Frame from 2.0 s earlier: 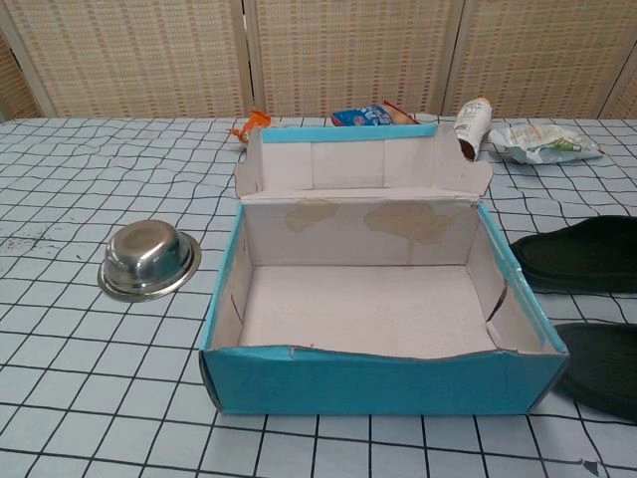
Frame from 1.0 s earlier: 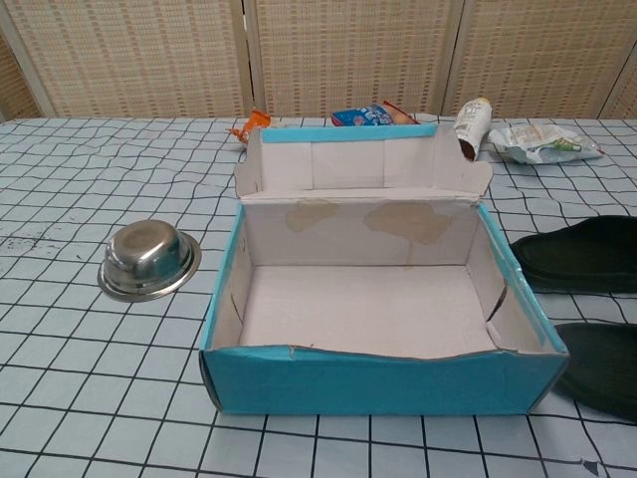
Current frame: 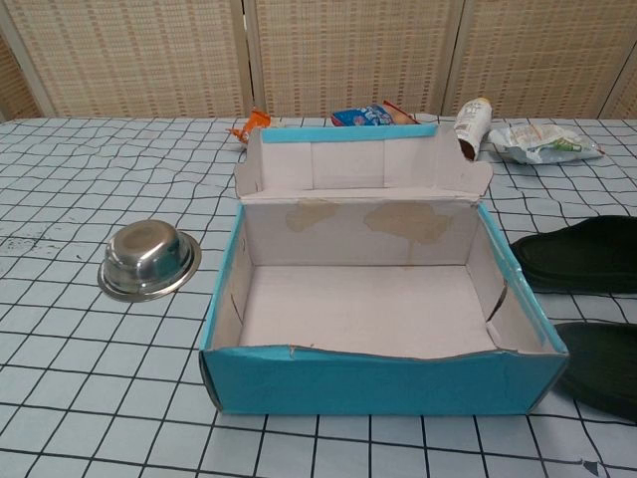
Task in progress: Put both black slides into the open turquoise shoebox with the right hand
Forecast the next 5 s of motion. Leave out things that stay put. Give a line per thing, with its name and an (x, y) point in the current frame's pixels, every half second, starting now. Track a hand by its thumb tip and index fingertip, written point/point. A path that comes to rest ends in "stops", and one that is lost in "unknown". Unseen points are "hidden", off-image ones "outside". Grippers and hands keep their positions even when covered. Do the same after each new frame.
black slide sandal: (607, 368) (607, 352) (600, 278) (548, 202) (392, 254) (353, 309) (389, 329) (370, 323) (356, 319) stops
turquoise shoebox: (376, 281) (376, 281) (376, 281) (376, 281) (376, 281) (375, 283) (405, 286) (385, 281) (372, 278) stops
right robot hand: outside outside outside outside (453, 297)/(401, 207) (448, 348)/(400, 271) (487, 357)/(426, 299) (477, 331)/(411, 226) (569, 282)/(512, 166) (635, 280)/(603, 185) (635, 280)/(606, 208)

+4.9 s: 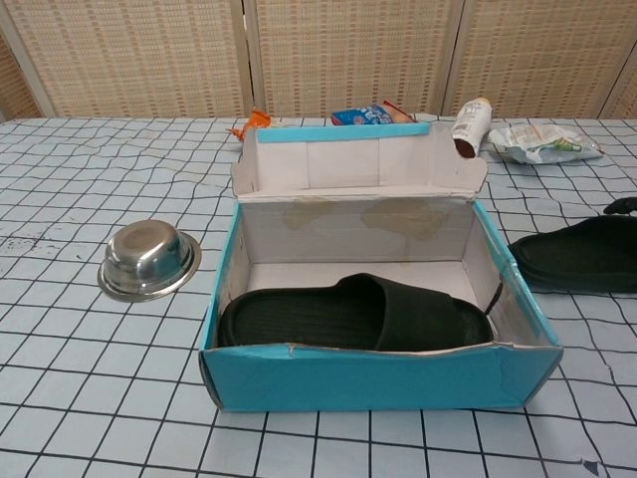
black slide sandal: (356, 319) (356, 319) (356, 319) (356, 319) (356, 319) (360, 320) (380, 327) (396, 326) (411, 326) (417, 333) (430, 358)
black slide sandal: (591, 256) (595, 229) (573, 164) (502, 144) (366, 190) (316, 227) (324, 261) (339, 262) (353, 256) (374, 258) (389, 279)
turquoise shoebox: (372, 278) (372, 278) (372, 278) (372, 278) (372, 278) (376, 278) (395, 280) (407, 275) (418, 276) (422, 283) (434, 298)
right robot hand: (635, 284)/(604, 212) (635, 264)/(615, 193) (629, 210)/(598, 100) (558, 194)/(524, 65) (408, 233)/(383, 116) (365, 263)/(333, 161) (381, 297)/(339, 208) (393, 298)/(353, 212) (411, 294)/(364, 195) (438, 286)/(382, 182) (442, 291)/(409, 224)

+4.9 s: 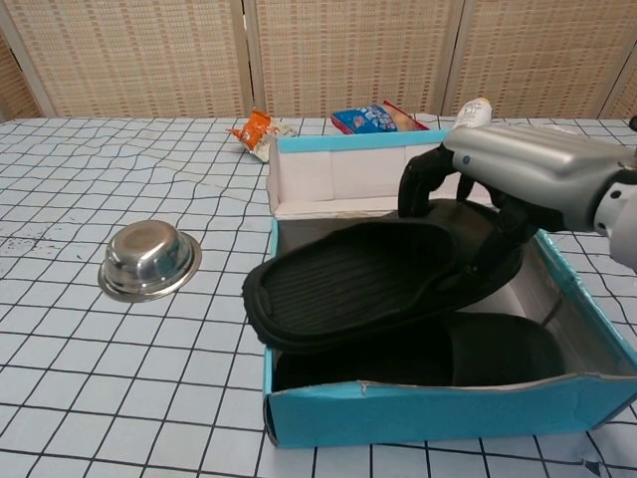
black slide sandal: (422, 356) (461, 366) (494, 365) (478, 343) (440, 329) (440, 330) (440, 331) (452, 331) (459, 330) stops
black slide sandal: (382, 276) (418, 291) (452, 295) (442, 271) (408, 249) (407, 256) (412, 269) (427, 282) (434, 277) (434, 263) (434, 263)
turquoise shoebox: (428, 297) (457, 303) (484, 301) (467, 286) (430, 277) (430, 277) (430, 278) (441, 277) (448, 276) stops
right robot hand: (438, 288)/(404, 219) (459, 305)/(428, 243) (472, 312)/(449, 255) (467, 283)/(437, 206) (432, 257)/(394, 169) (377, 285)/(372, 244) (375, 311)/(382, 280) (393, 327)/(397, 292) (416, 290)/(406, 247) (441, 234)/(414, 177) outside

